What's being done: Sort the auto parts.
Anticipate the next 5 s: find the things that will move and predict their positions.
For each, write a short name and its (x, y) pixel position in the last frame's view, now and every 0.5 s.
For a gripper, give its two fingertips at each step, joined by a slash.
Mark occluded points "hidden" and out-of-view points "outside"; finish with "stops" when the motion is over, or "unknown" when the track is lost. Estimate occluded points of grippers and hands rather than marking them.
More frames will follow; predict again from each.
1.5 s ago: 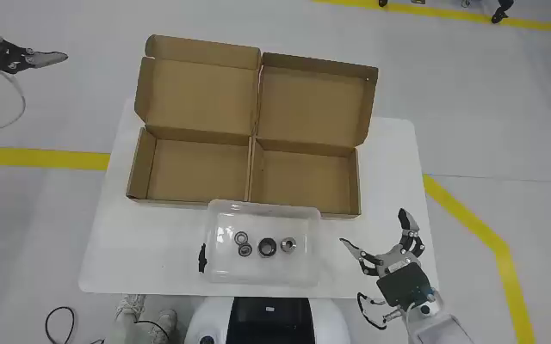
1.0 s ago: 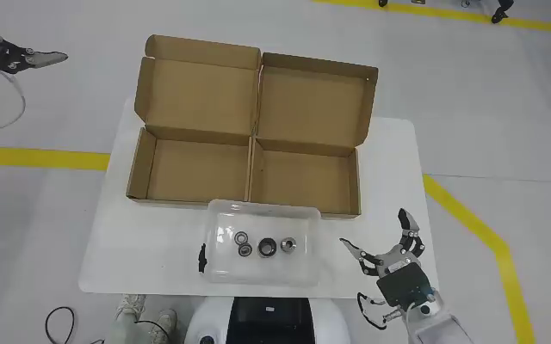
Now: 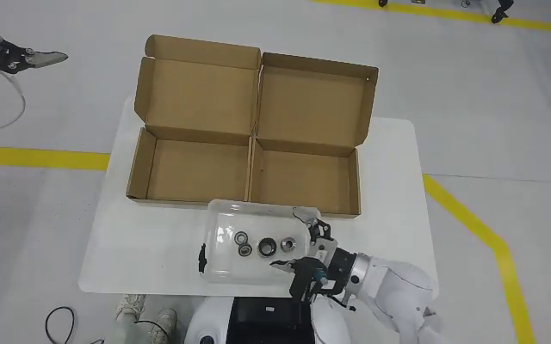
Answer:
large dark metal sleeve: (267, 248) (267, 248) (267, 248) (267, 248) (267, 248) (267, 248) (267, 246) (259, 240) (256, 230) (265, 216) (281, 206)
robot's right gripper: (272, 266)/(296, 205) (260, 276)/(270, 213) (260, 276)/(270, 213) (264, 276)/(273, 218) (261, 271)/(268, 221) (260, 270)/(266, 228) (258, 261)/(260, 241) (251, 257)/(254, 235) (251, 245)/(253, 218) (260, 237)/(261, 202) (281, 234)/(280, 191)

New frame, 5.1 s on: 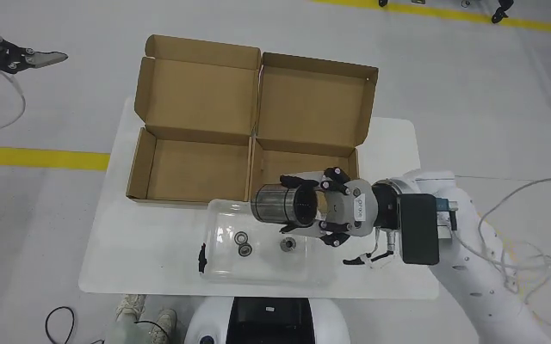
large dark metal sleeve: (284, 205) (284, 197) (284, 189) (284, 181) (283, 173) (282, 165) (278, 168) (279, 172) stops
robot's right gripper: (285, 233)/(284, 189) (299, 227)/(299, 180) (289, 210)/(292, 175) (272, 189)/(281, 165) (271, 176)/(280, 158) (271, 173)/(281, 158) (267, 173)/(278, 160) (267, 176)/(277, 163) (265, 185)/(289, 152) (256, 214)/(278, 162) (263, 257)/(277, 198)

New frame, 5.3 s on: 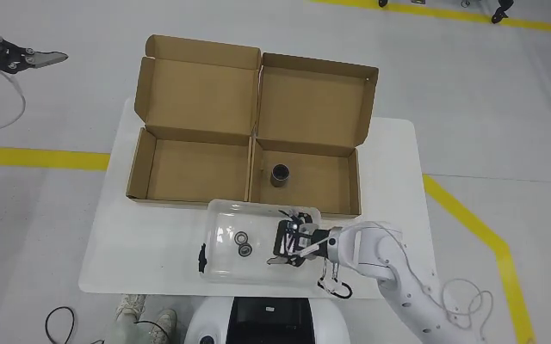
small silver metal cylinder: hidden hidden hidden hidden (282, 243) (265, 235) (248, 228) (247, 212) (252, 205) (274, 193) (291, 182)
robot's right gripper: (270, 265)/(281, 208) (279, 267)/(290, 219) (281, 266)/(291, 222) (283, 254)/(288, 235) (277, 251)/(279, 242) (252, 246)/(253, 236) (242, 239)/(243, 228) (243, 222)/(244, 210) (248, 215)/(249, 200) (269, 205)/(270, 188) (287, 187)/(289, 169)

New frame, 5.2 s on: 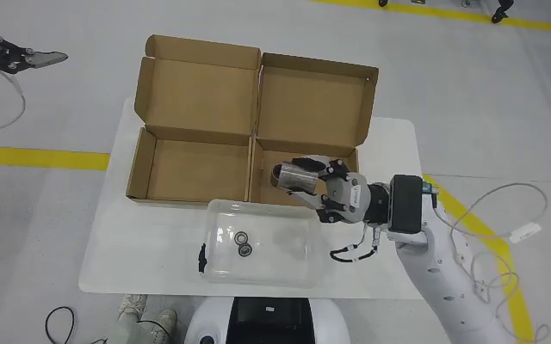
small silver metal cylinder: (298, 178) (278, 193) (281, 171) (300, 165) (308, 171) (306, 176) stops
robot's right gripper: (291, 190)/(294, 173) (272, 203)/(275, 188) (270, 174)/(275, 164) (294, 168)/(300, 161) (299, 174)/(304, 169) (298, 180)/(304, 175) (298, 180)/(304, 176) (293, 183)/(308, 172) (285, 181)/(310, 162) (264, 210)/(284, 176) (251, 244)/(270, 193)

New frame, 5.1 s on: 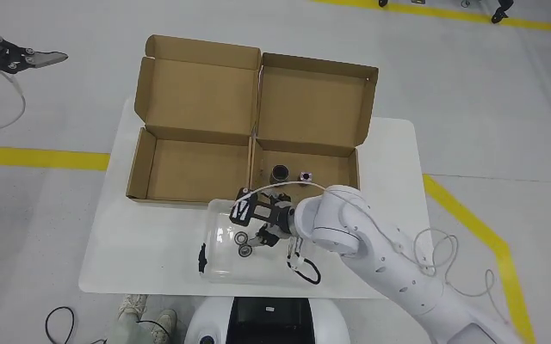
dark roller bearing: (245, 249) (245, 249) (245, 249) (245, 249) (245, 249) (245, 249) (245, 249) (244, 247) (244, 245) (242, 238) (237, 224)
robot's right gripper: (250, 248)/(269, 194) (246, 253)/(262, 198) (242, 261)/(256, 203) (238, 271)/(244, 212) (236, 261)/(242, 221) (241, 264)/(247, 233) (244, 260)/(249, 237) (245, 247)/(246, 246) (245, 244)/(245, 243) (242, 238)/(243, 238) (246, 225)/(247, 224)

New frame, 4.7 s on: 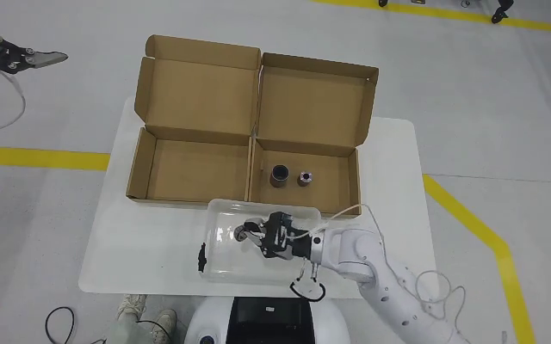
dark roller bearing: (240, 234) (235, 218) (231, 200) (226, 180) (227, 178) (229, 185) (226, 189) (217, 182) (212, 179) stops
robot's right gripper: (243, 233)/(243, 232) (244, 219)/(244, 219) (227, 199)/(227, 198) (226, 179)/(227, 178) (232, 179)/(232, 178) (234, 186)/(234, 185) (230, 188)/(230, 188) (219, 182)/(219, 181) (212, 176)/(212, 176) (214, 175)/(215, 174) (195, 180)/(205, 162)

